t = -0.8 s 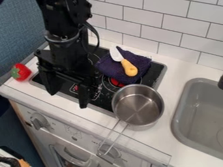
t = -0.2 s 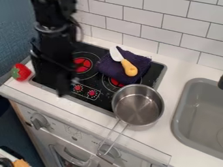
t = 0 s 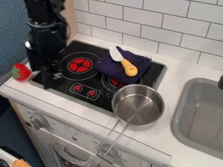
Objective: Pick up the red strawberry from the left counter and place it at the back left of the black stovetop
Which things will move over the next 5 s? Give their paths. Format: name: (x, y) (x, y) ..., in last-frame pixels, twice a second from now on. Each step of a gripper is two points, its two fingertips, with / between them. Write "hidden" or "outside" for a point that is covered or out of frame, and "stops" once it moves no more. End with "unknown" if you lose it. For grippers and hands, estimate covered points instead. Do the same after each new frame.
red strawberry: (21, 72) (21, 72) (21, 72) (21, 72) (21, 72) (21, 72) (23, 73) (22, 72) (22, 73) (33, 55) (64, 41)
black robot gripper: (34, 70)/(48, 88) (22, 61)/(29, 73) (18, 57)/(24, 67) (12, 58)/(22, 70) (10, 61)/(22, 74) (13, 66)/(24, 78) (16, 69)/(26, 81) (16, 68)/(27, 80) (16, 69)/(27, 81) (27, 52)/(40, 63) (57, 39)/(72, 47)

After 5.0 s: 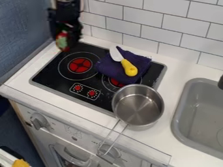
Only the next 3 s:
red strawberry: (64, 41) (72, 44) (80, 47) stops
black robot gripper: (57, 39)/(72, 47) (65, 43)/(80, 49) (72, 47)/(88, 52) (70, 47)/(89, 52) (67, 42)/(86, 47) (61, 34)/(81, 41) (49, 35)/(73, 45)

